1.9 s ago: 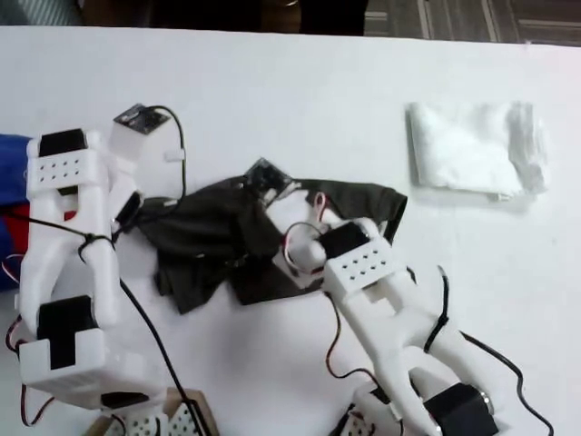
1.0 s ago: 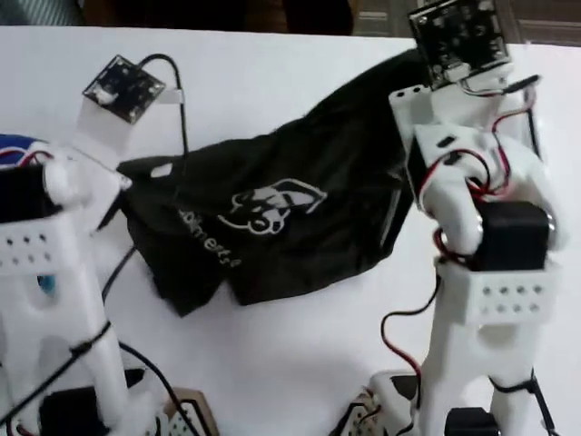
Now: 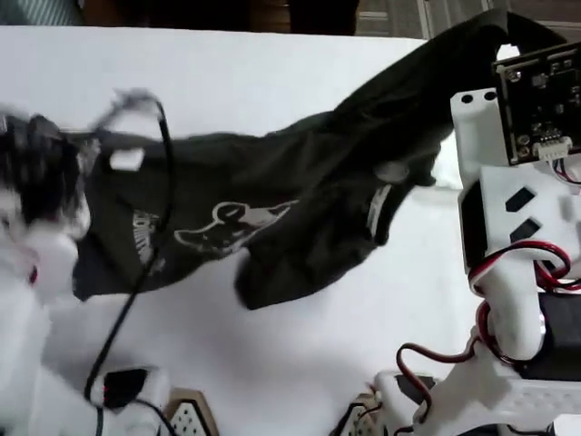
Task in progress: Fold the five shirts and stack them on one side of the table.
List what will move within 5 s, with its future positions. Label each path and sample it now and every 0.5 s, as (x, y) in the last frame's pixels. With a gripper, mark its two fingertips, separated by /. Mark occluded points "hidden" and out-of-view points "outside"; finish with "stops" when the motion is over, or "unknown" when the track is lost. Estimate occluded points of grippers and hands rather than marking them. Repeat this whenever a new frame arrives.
dark printed T-shirt: (298, 178) (319, 164) (338, 169) (338, 220) (314, 295) (305, 298) (290, 239) (282, 212) (282, 219) (282, 227) (283, 238)
left gripper: (52, 153)/(61, 156) (55, 136)/(64, 139) (56, 143)/(65, 146) (45, 183)/(55, 185) (27, 210)/(39, 209) (54, 206)/(64, 207) (121, 168)/(128, 171) (130, 95)/(137, 97) (138, 112)/(145, 114) (146, 129)/(152, 131) (150, 161)/(156, 164)
right gripper: (504, 45)/(517, 44) (533, 31)/(548, 30) (556, 45)/(571, 44) (565, 77)/(578, 77) outside outside (430, 111)/(440, 108) (409, 60)/(417, 57) (399, 83)/(407, 81) (389, 106)/(396, 104) (386, 143)/(393, 141)

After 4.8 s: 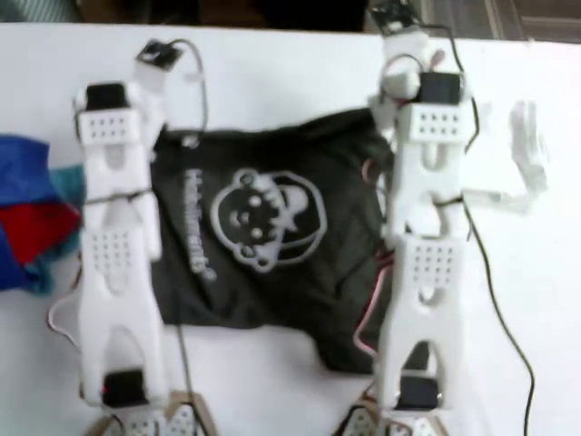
dark printed T-shirt: (281, 232) (285, 247) (288, 262) (290, 271) (290, 272) (289, 272) (288, 272) (285, 267) (280, 259) stops
left gripper: (151, 139)/(157, 142) (148, 194)/(154, 198) (146, 249)/(151, 253) (142, 295)/(148, 299) (136, 316)/(146, 324) (113, 285)/(134, 303) (116, 237)/(143, 257) (144, 209)/(165, 217) (134, 195)/(146, 199) (126, 186)/(136, 189) (125, 247)/(144, 254)
right gripper: (383, 120)/(390, 118) (390, 178)/(397, 175) (398, 235)/(404, 233) (402, 282)/(409, 279) (400, 305)/(412, 297) (403, 293)/(426, 279) (393, 247)/(424, 234) (374, 202)/(398, 197) (375, 199)/(389, 195) (374, 196)/(395, 190) (389, 228)/(406, 221)

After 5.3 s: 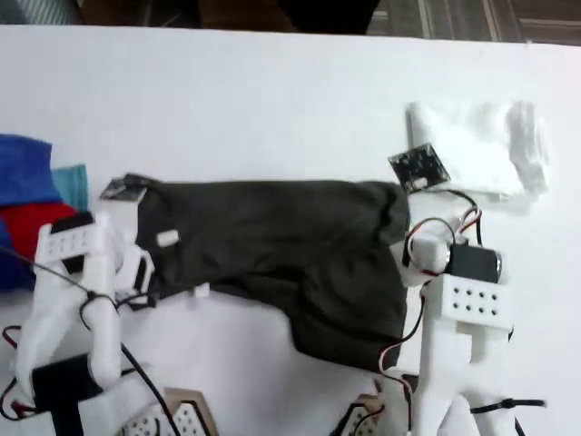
left gripper: (126, 293)/(151, 304) (121, 286)/(137, 295) (114, 273)/(123, 278) (115, 272)/(130, 279) (126, 271)/(155, 282) (134, 228)/(156, 235) (142, 185)/(157, 188) (144, 166)/(157, 167) (137, 162)/(151, 165) (128, 194)/(149, 201) (131, 234)/(156, 243)
right gripper: (400, 253)/(413, 245) (400, 257)/(411, 250) (399, 262)/(408, 257) (397, 263)/(407, 258) (388, 256)/(400, 250) (377, 258)/(387, 253) (365, 261)/(375, 256) (371, 245)/(380, 241) (337, 258)/(349, 251) (330, 311)/(345, 299) (332, 329)/(347, 317)

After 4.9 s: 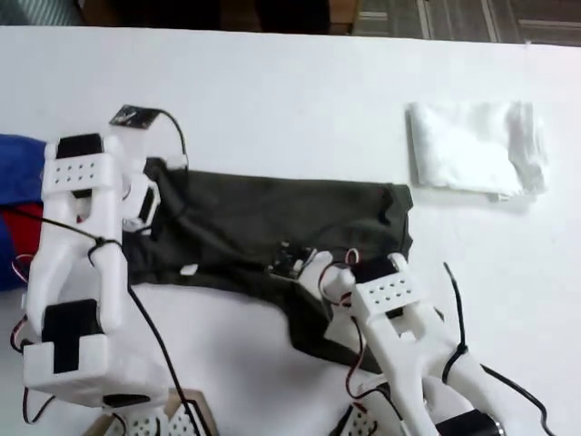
left gripper: (130, 232)/(155, 240) (133, 243)/(159, 254) (135, 248)/(161, 259) (135, 248)/(161, 259) (135, 248)/(161, 259) (135, 248)/(161, 259) (135, 248)/(161, 259) (135, 248)/(161, 259) (135, 248)/(161, 259) (145, 238)/(171, 248) (167, 217)/(190, 225)
right gripper: (331, 329)/(348, 316) (333, 328)/(345, 319) (330, 312)/(343, 302) (330, 325)/(346, 313) (330, 321)/(343, 312) (330, 317)/(339, 310) (333, 320)/(341, 314) (337, 332)/(345, 324) (335, 327)/(346, 318) (343, 288)/(359, 277) (358, 226)/(375, 216)

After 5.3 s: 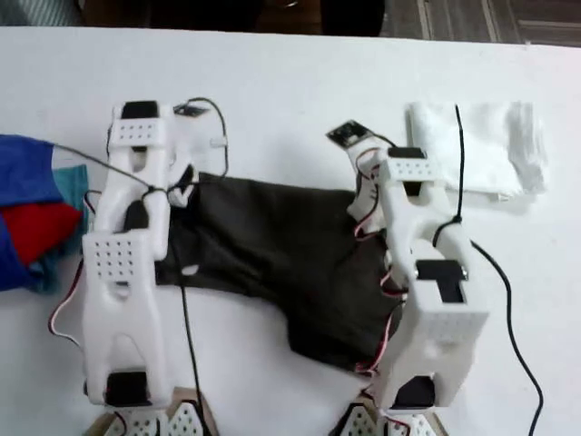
dark printed T-shirt: (282, 257) (261, 225) stops
left gripper: (175, 208)/(197, 216) (149, 193)/(169, 200) (127, 211)/(149, 219) (131, 254)/(155, 265) (129, 269)/(153, 280) stops
right gripper: (360, 209)/(372, 202) (337, 172)/(348, 165) (339, 154)/(358, 144) (330, 186)/(350, 174) (295, 268)/(312, 254) (287, 279)/(298, 268) (284, 269)/(294, 260) (273, 266)/(285, 255) (277, 258)/(288, 249) (288, 245)/(296, 238) (300, 239)/(308, 232)

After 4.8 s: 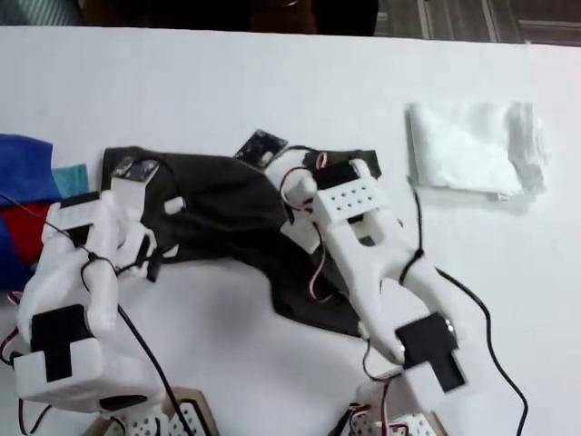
dark printed T-shirt: (258, 223) (261, 224) (261, 225) (261, 226) (261, 226) (262, 226) (262, 225) (261, 221) (255, 208) stops
right gripper: (296, 231)/(304, 224) (305, 252)/(315, 243) (304, 274)/(317, 262) (300, 298)/(315, 284) (292, 324)/(306, 310) (297, 314)/(305, 306) (303, 297)/(311, 290) (308, 267)/(316, 261) (311, 193)/(319, 188) (318, 158)/(329, 152) (318, 142)/(337, 131)

